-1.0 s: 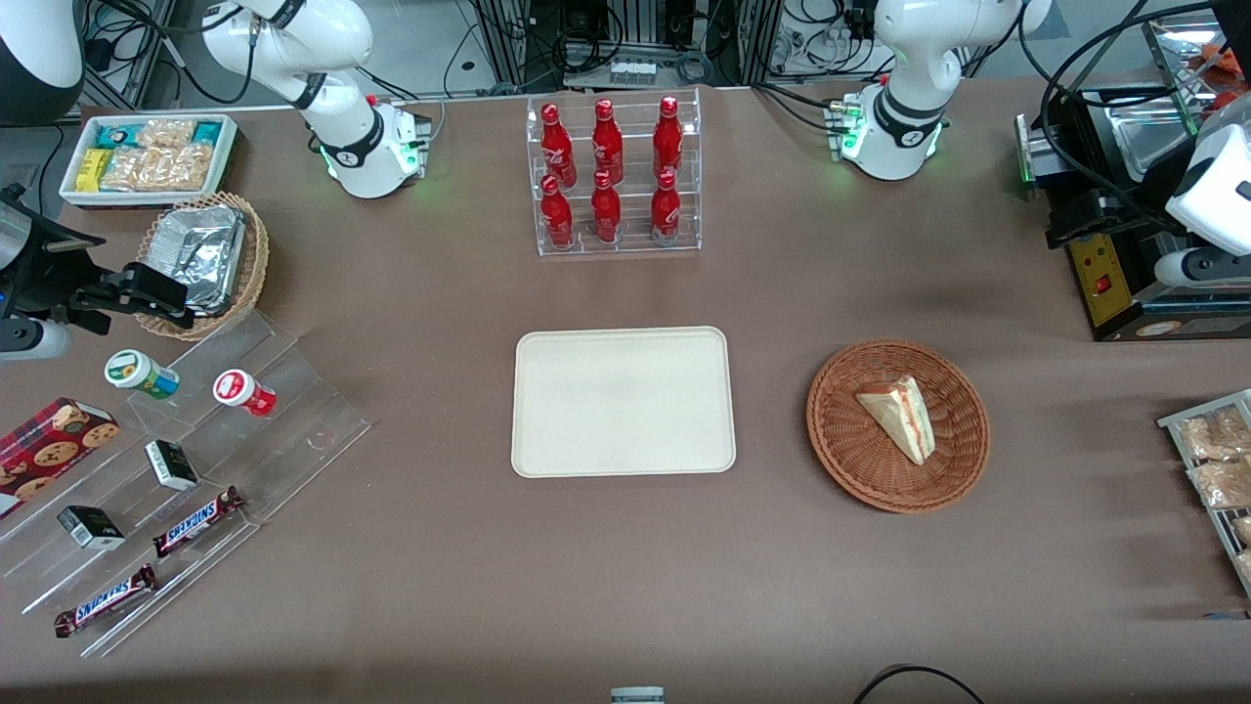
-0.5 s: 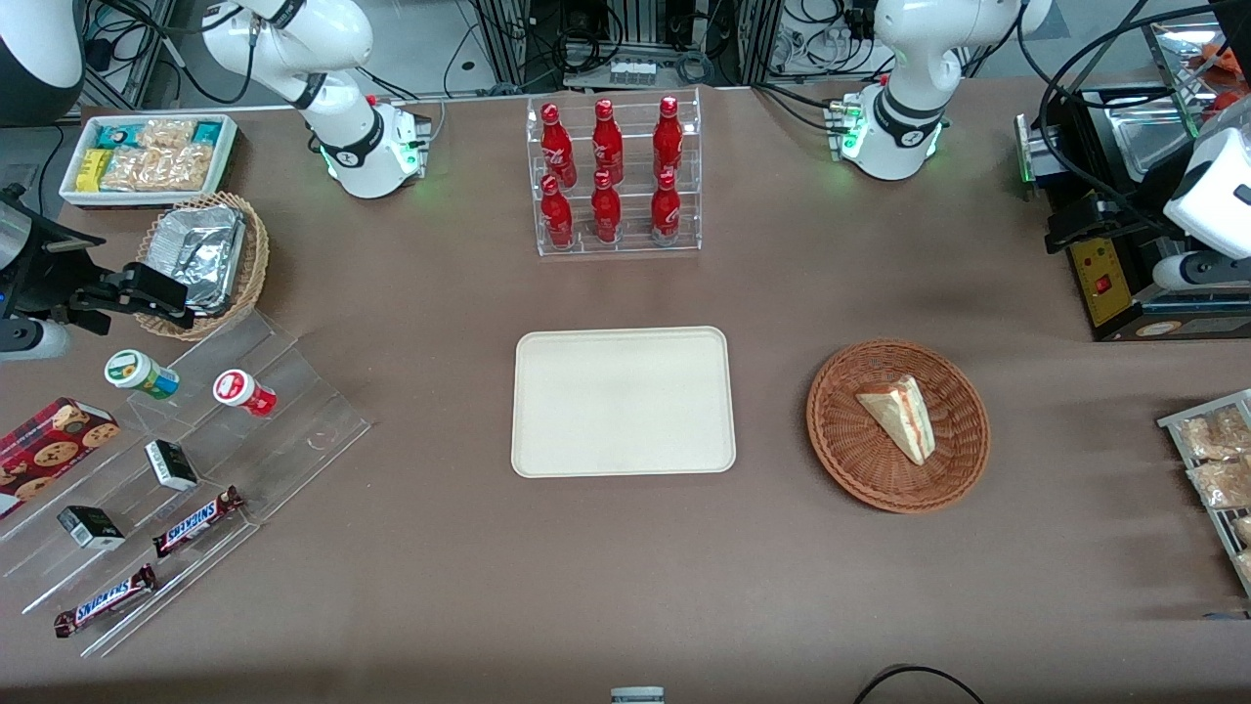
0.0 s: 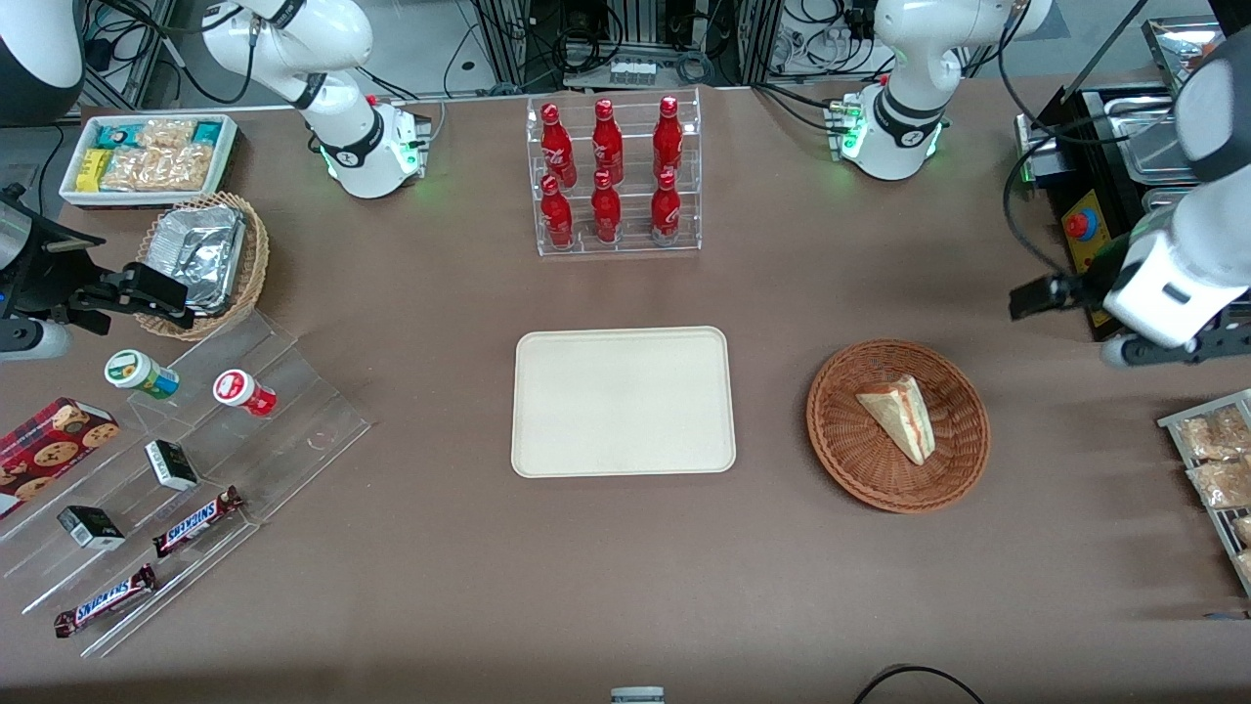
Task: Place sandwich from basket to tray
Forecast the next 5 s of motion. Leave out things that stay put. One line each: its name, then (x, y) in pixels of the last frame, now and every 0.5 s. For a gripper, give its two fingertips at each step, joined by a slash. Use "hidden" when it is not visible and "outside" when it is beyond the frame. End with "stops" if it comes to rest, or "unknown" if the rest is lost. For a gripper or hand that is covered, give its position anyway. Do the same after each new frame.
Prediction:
wrapped triangular sandwich: (901, 417) (901, 417) (901, 417) (901, 417) (901, 417) (905, 417) (874, 409) (822, 397) (752, 400) (691, 406) (675, 410)
gripper: (1017, 310)/(1089, 301) (949, 381)/(998, 348) (916, 399)/(951, 361) (897, 410)/(934, 375) (887, 409)/(923, 377) (900, 406)/(913, 395) (903, 384)/(910, 379) (827, 374)/(836, 369) (735, 375)/(743, 372) (684, 384)/(692, 382) (670, 390)/(678, 388)

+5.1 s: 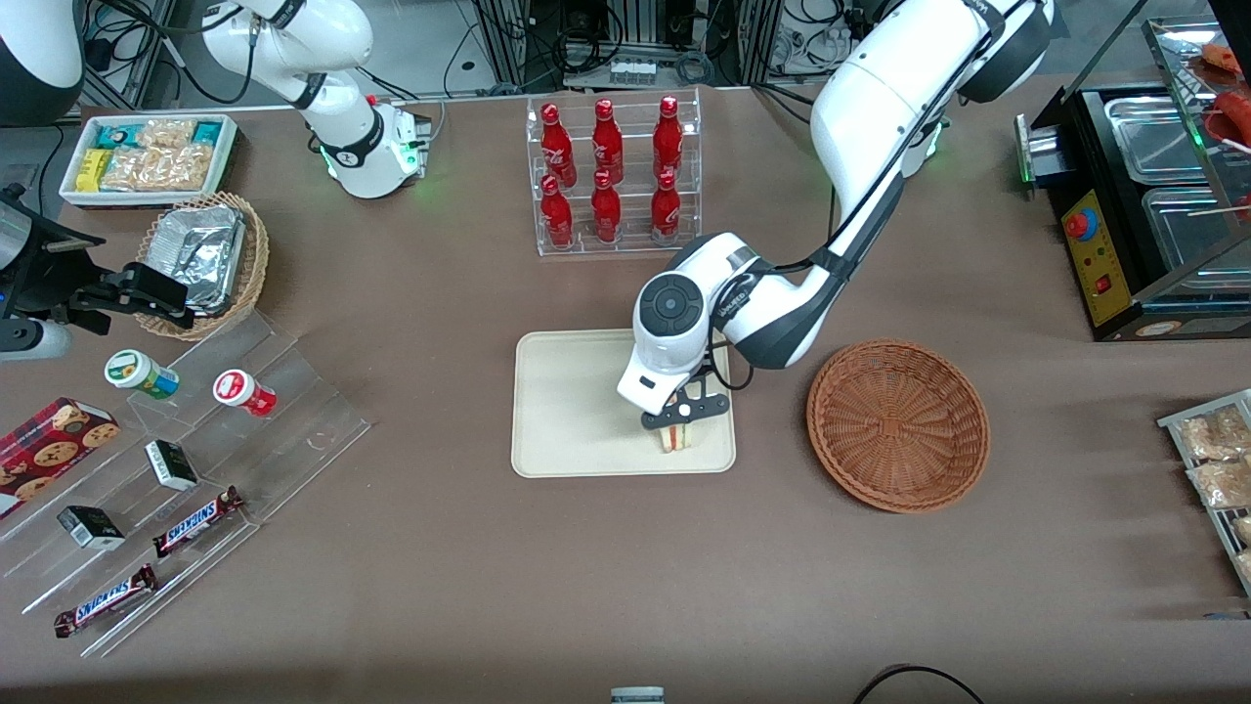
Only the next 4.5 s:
gripper: (669, 390)/(677, 388) (665, 393)/(673, 391) (655, 388)/(663, 386) (646, 386)/(659, 383) (629, 391)/(677, 381) (692, 376)/(751, 354) (848, 332)/(916, 300) (972, 302)/(1049, 278) (1035, 266)/(1116, 254) (1078, 237)/(1160, 229)

